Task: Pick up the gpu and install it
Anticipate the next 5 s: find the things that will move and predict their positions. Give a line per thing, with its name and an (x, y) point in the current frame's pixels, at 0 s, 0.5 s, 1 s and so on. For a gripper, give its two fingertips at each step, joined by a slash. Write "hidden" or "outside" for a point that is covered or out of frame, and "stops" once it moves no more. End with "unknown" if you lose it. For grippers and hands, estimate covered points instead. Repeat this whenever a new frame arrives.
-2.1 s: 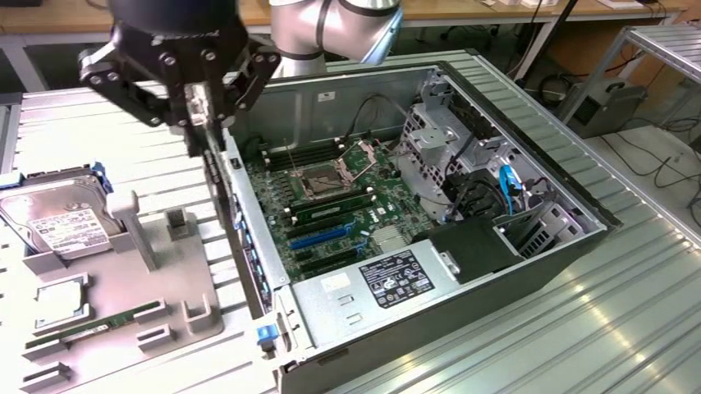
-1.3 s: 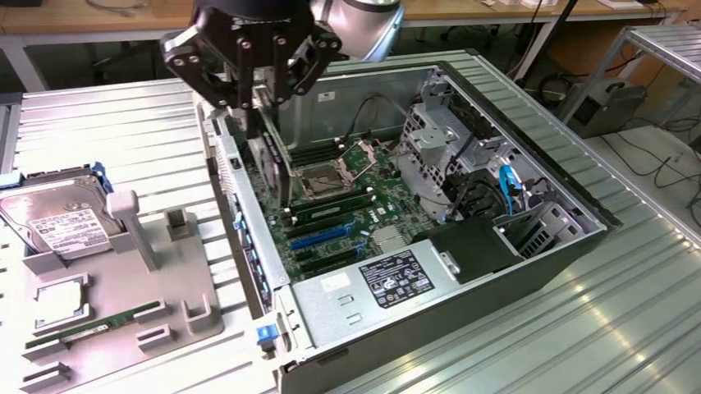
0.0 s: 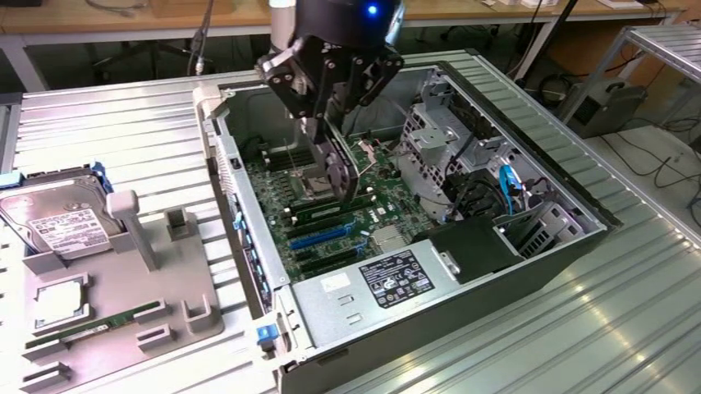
graphics card with black fan: (331, 154) (350, 150) (365, 146) (369, 143) (369, 143) (369, 143) (369, 143) (368, 143) (367, 143) stops
gripper: (333, 135)/(319, 138) (350, 136)/(337, 138) (368, 134)/(356, 137) (375, 134)/(363, 137) (375, 134)/(363, 137) (375, 134)/(363, 137) (375, 134)/(363, 137) (373, 135)/(362, 139) (371, 137)/(361, 142) (369, 139)/(360, 144) (367, 141)/(360, 147)

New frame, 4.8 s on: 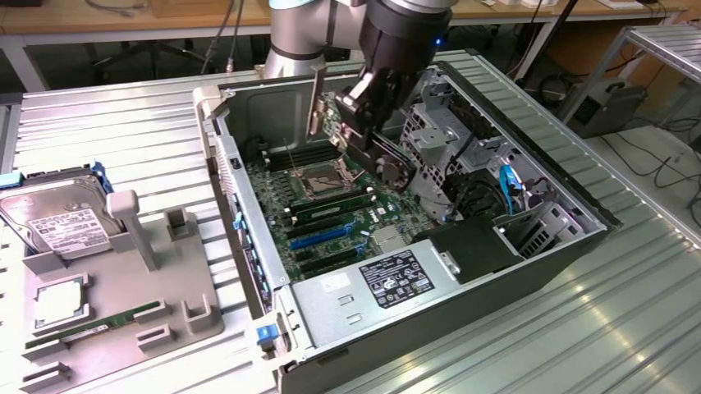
graphics card with black fan: (364, 144) (362, 147) (360, 148) (358, 151) (356, 152) (355, 154) (354, 155) (354, 156) (356, 161) (357, 165) (357, 169)
gripper: (368, 140)/(360, 146) (366, 142)/(359, 149) (364, 144)/(359, 151) (363, 145)/(359, 153) (362, 147)/(359, 155) (361, 148)/(359, 157) (360, 149)/(360, 158) (359, 150)/(360, 160) (361, 155)/(363, 164) (362, 158)/(364, 167) (362, 160)/(365, 169)

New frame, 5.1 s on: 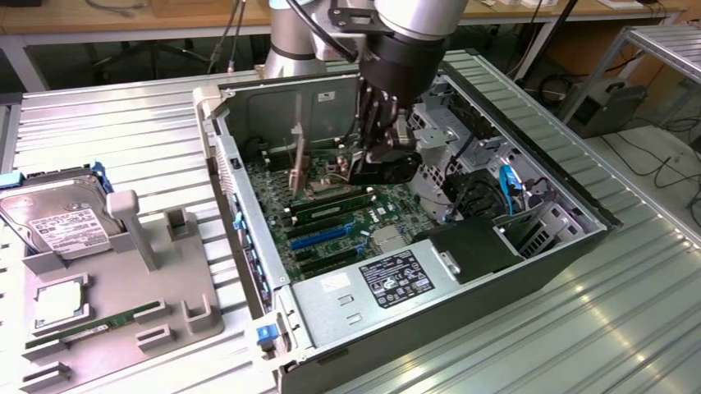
graphics card with black fan: (357, 170) (356, 173) (352, 176) (344, 181) (334, 186) (332, 190) (330, 195) (328, 199) (326, 204) (323, 209) (321, 213)
gripper: (362, 160)/(365, 170) (361, 163)/(365, 172) (357, 167)/(361, 176) (347, 172)/(352, 181) (338, 177)/(343, 187) (337, 180)/(342, 189) (332, 186)/(338, 195) (331, 190)/(337, 200) (330, 195)/(335, 205) (329, 200)/(333, 210) (327, 204)/(332, 214)

